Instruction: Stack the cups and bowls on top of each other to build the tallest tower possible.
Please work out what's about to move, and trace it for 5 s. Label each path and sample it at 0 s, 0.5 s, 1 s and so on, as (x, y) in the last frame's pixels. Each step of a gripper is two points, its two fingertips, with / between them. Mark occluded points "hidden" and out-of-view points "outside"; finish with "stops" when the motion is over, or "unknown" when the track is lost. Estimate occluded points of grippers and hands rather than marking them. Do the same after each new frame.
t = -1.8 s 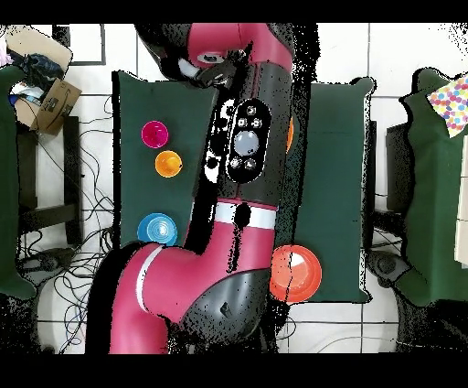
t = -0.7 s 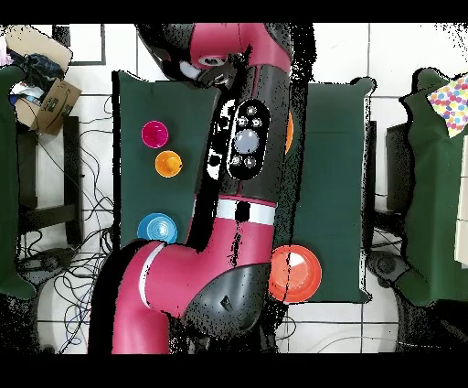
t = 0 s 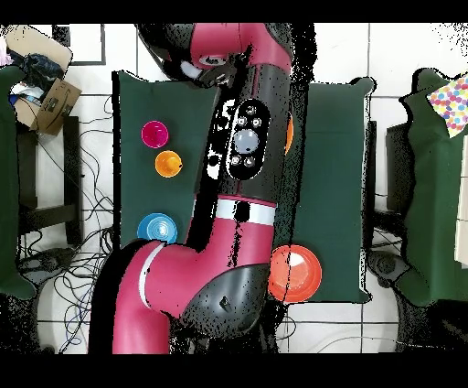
gripper: (238, 82)/(238, 82) (238, 82)/(238, 82) (239, 82)/(239, 82) (243, 82)/(243, 82) (245, 79)/(245, 79) (245, 74)/(245, 74) (245, 73)/(245, 73) (245, 76)/(245, 76) (241, 90)/(241, 90) stops

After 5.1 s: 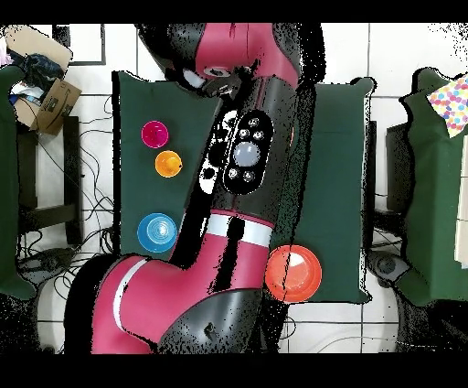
gripper: (240, 92)/(240, 92) (241, 90)/(241, 90) (240, 89)/(240, 89) (240, 89)/(240, 89) (240, 87)/(240, 87) (240, 86)/(240, 86) (240, 86)/(240, 86) (240, 86)/(240, 86) (240, 86)/(240, 86) (235, 80)/(247, 91) (234, 78)/(246, 89)

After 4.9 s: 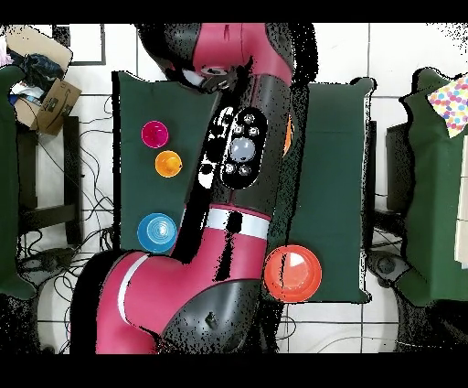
gripper: (234, 78)/(246, 89) (234, 79)/(246, 89) (234, 78)/(246, 88) (233, 79)/(245, 90) (232, 80)/(244, 91) (222, 79)/(234, 90) (205, 78)/(218, 89) (198, 82)/(211, 93) (195, 89)/(206, 101) (191, 94)/(200, 107) (189, 102)/(198, 115)

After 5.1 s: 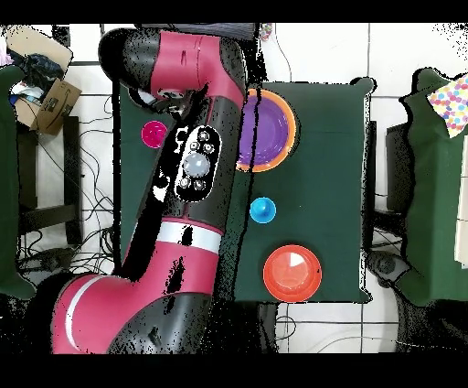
gripper: (190, 103)/(198, 116) (194, 111)/(202, 125) (192, 118)/(199, 132) (187, 117)/(195, 131) (182, 112)/(190, 125) (182, 112)/(190, 125) (188, 117)/(196, 129) (191, 127)/(199, 140) (187, 137)/(195, 149) (182, 143)/(190, 155) (181, 143)/(189, 155)

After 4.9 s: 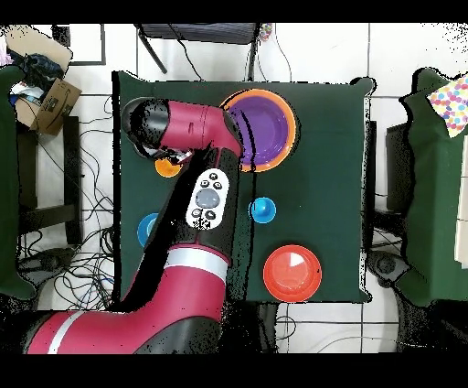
gripper: (181, 144)/(189, 156) (180, 137)/(189, 149) (184, 133)/(192, 145) (187, 139)/(196, 150) (187, 142)/(196, 153) (185, 148)/(193, 160) (182, 157)/(191, 169) (180, 171)/(188, 182) (170, 174)/(179, 185) (165, 174)/(174, 185) (168, 171)/(177, 183)

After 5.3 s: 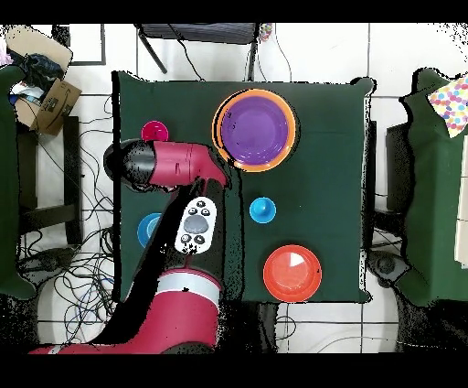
gripper: (171, 168)/(180, 180) (171, 158)/(180, 170) (169, 150)/(179, 162) (174, 156)/(183, 167) (176, 159)/(184, 171) (178, 157)/(187, 169) (183, 158)/(191, 169) (185, 162)/(193, 173) (185, 161)/(185, 161) stops

